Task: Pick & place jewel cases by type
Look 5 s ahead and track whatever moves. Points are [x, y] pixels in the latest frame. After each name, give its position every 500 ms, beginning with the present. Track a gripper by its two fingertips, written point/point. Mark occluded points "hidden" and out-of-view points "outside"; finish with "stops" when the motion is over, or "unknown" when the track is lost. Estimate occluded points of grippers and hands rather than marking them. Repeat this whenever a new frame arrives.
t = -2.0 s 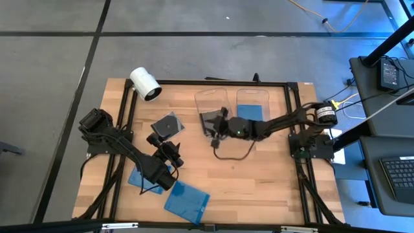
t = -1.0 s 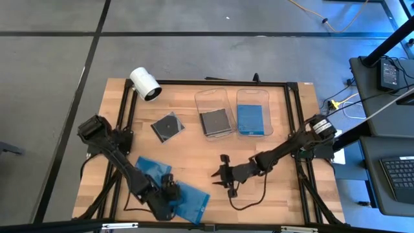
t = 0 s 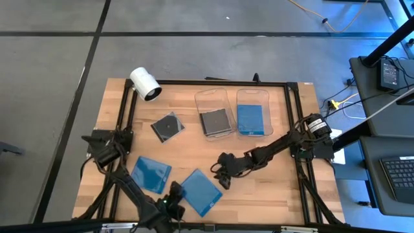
blue plastic disc case: [200, 192] [205, 189] [210, 187] [213, 185] [215, 183] [212, 184] [210, 184] [212, 173] [230, 135] [256, 105] [250, 113]
robot's left gripper: [185, 191]/[183, 197] [192, 183]/[190, 187] [199, 177]/[197, 182] [199, 176]/[198, 181] [195, 171]/[193, 175] [184, 159]/[184, 163] [178, 156]/[179, 160] [170, 154]/[172, 158] [172, 152]/[175, 156] stops
robot's right gripper: [215, 179]/[216, 175] [214, 182]/[218, 174] [211, 184]/[215, 177] [214, 184]/[216, 179] [214, 185]/[216, 181] [210, 184]/[210, 180] [209, 183]/[209, 182] [209, 176]/[209, 175] [233, 130]/[233, 129] [257, 101]/[258, 100] [248, 111]/[249, 111]

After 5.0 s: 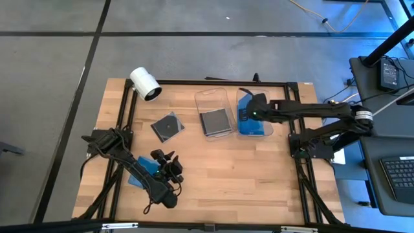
robot's left gripper: [174, 151]/[177, 155] [174, 151]/[177, 155] [174, 152]/[177, 156] [174, 152]/[177, 156] [161, 155]/[164, 159] [148, 171]/[150, 175] [145, 173]/[146, 174] [156, 173]/[156, 173] [154, 169]/[157, 172] [149, 172]/[155, 181] [148, 172]/[157, 177]
robot's right gripper: [248, 111]/[249, 111] [245, 112]/[248, 111] [248, 113]/[254, 111] [257, 114]/[263, 112] [259, 119]/[266, 116] [246, 124]/[252, 120] [231, 138]/[235, 132] stops

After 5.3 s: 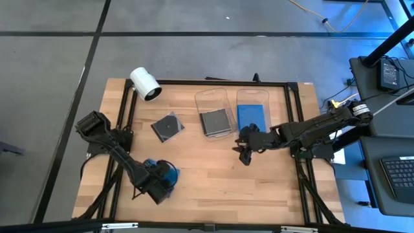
blue plastic disc case: [158, 178] [171, 177] [183, 176] [194, 175] [195, 174] [196, 174] [198, 174] [200, 174] [200, 173] [199, 173] [202, 169]
robot's left gripper: [160, 174]/[167, 181] [187, 170]/[189, 180] [199, 174]/[198, 183] [188, 175]/[186, 184] [183, 176]/[181, 184] [186, 174]/[184, 182] [191, 172]/[188, 180] [191, 171]/[189, 180] [191, 171]/[188, 178] [190, 175]/[188, 183] [179, 161]/[182, 171]
robot's right gripper: [233, 149]/[235, 142] [229, 165]/[232, 157] [218, 173]/[221, 167] [213, 172]/[216, 167] [207, 172]/[211, 168] [207, 173]/[211, 169] [204, 178]/[207, 174] [206, 180]/[208, 175] [206, 180]/[207, 176] [204, 180]/[204, 177] [203, 179]/[203, 178]

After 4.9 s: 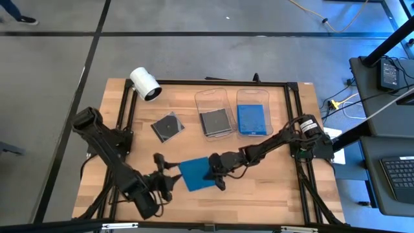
blue plastic disc case: [199, 173] [218, 152] [237, 131] [256, 109] [255, 111] [253, 115] [253, 115] [252, 117] stops
robot's left gripper: [181, 164]/[183, 174] [178, 161]/[182, 172] [178, 162]/[182, 172] [179, 161]/[182, 171] [180, 160]/[183, 170] [181, 161]/[184, 170] [181, 161]/[184, 170] [181, 161]/[184, 170] [181, 158]/[185, 168] [170, 130]/[176, 135] [171, 120]/[178, 124]
robot's right gripper: [203, 179]/[203, 178] [205, 172]/[205, 171] [231, 135]/[231, 135] [259, 117]/[260, 117] [256, 118]/[258, 118] [255, 120]/[256, 120] [255, 119]/[257, 119] [254, 119]/[260, 117] [265, 124]/[271, 121] [264, 126]/[270, 123] [262, 129]/[268, 126]

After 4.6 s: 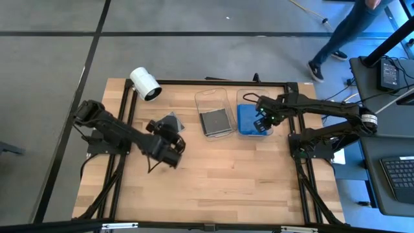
dark gray CD jewel case: [168, 127] [168, 127] [168, 127] [168, 127] [168, 127] [168, 127] [169, 134] [173, 150] [174, 153] stops
robot's left gripper: [171, 125]/[177, 129] [170, 120]/[178, 125] [166, 114]/[177, 117] [161, 114]/[171, 114] [163, 109]/[174, 109] [160, 112]/[170, 112] [169, 122]/[179, 122] [182, 139]/[192, 142] [183, 139]/[193, 146] [149, 146]/[157, 155] [139, 143]/[149, 148]
robot's right gripper: [263, 126]/[269, 123] [261, 129]/[266, 126] [252, 119]/[256, 114] [245, 137]/[249, 132] [246, 143]/[250, 137] stops

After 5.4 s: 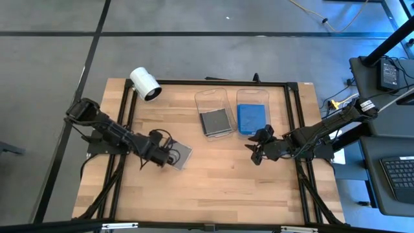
dark gray CD jewel case: [176, 155] [190, 160] [198, 162] [205, 164] [208, 165] [208, 166] [208, 167] stops
robot's left gripper: [152, 144]/[161, 149] [167, 150]/[175, 157] [174, 144]/[181, 152] [188, 147]/[192, 157] [192, 153]/[194, 164] [192, 149]/[195, 160] [189, 149]/[190, 161] [188, 162]/[189, 174] [192, 166]/[192, 177] [197, 168]/[197, 175] [197, 170]/[197, 177]
robot's right gripper: [245, 146]/[248, 140] [243, 145]/[246, 140] [227, 159]/[228, 152] [224, 161]/[226, 155] [228, 169]/[227, 162] [227, 163]/[227, 156] stops

